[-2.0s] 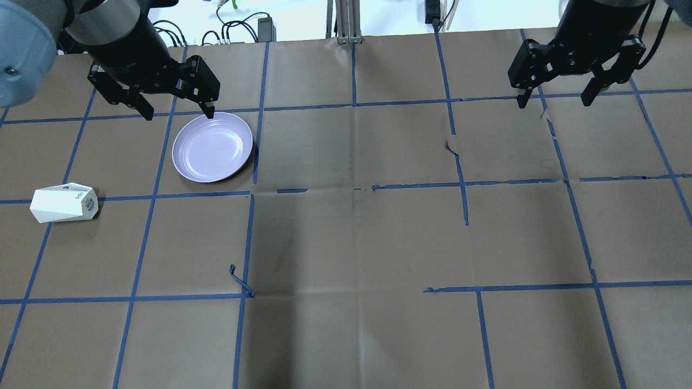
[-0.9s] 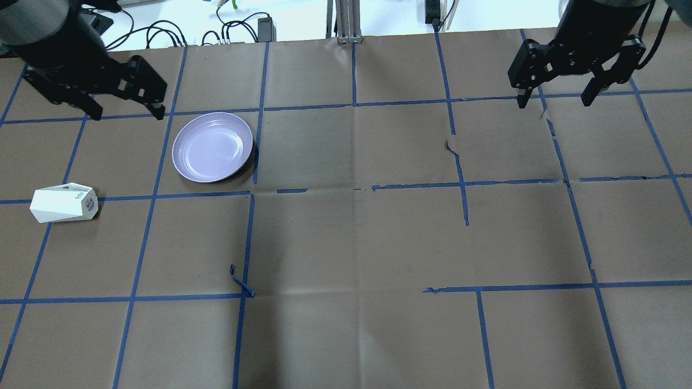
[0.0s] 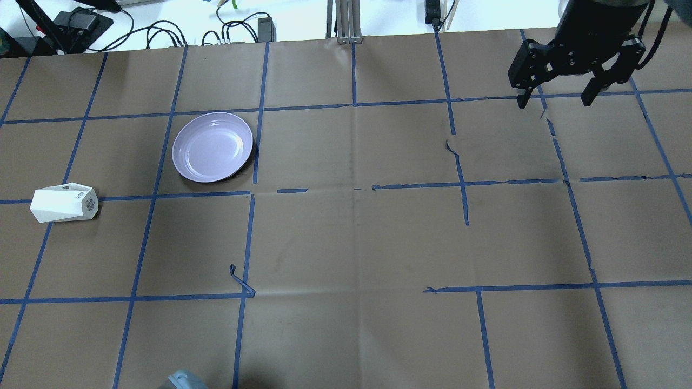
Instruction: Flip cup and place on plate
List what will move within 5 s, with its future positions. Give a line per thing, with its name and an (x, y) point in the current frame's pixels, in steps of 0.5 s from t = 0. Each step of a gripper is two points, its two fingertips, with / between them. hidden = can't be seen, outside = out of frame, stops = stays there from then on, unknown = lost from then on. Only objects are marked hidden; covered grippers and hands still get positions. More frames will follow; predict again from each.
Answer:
white faceted cup: (64, 203) (64, 203) (64, 203) (64, 203) (64, 203) (64, 203) (64, 203) (64, 203) (65, 203) (60, 183) (76, 146)
robot's left gripper: outside outside outside outside/(4, 194) (9, 204)/(16, 195) (32, 214)/(30, 204) (43, 213)/(39, 204) (55, 207)/(52, 199) (59, 203)/(58, 198) (52, 180)/(52, 179) (75, 143)/(76, 142)

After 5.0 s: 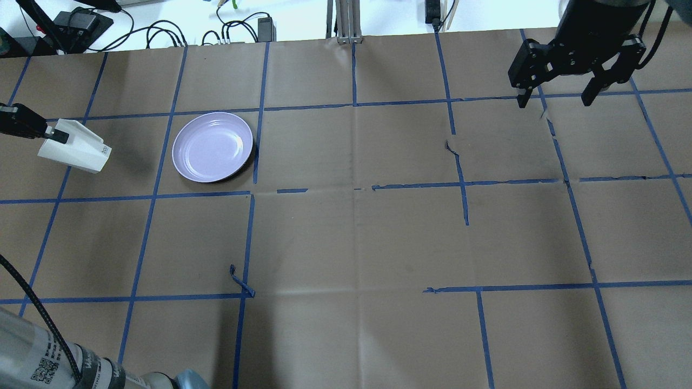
white faceted cup: (75, 147) (119, 123) (177, 125) (190, 131) (196, 137) (202, 143) stops
robot's left gripper: (74, 144)/(74, 143) (141, 114)/(142, 114) (196, 120)/(198, 121) (219, 136)/(220, 137) (221, 142)/(222, 142) (219, 143)/(221, 144) (215, 143)/(225, 147) (197, 133)/(230, 143) (187, 116)/(229, 117) (173, 112)/(222, 111) (166, 137)/(219, 137)

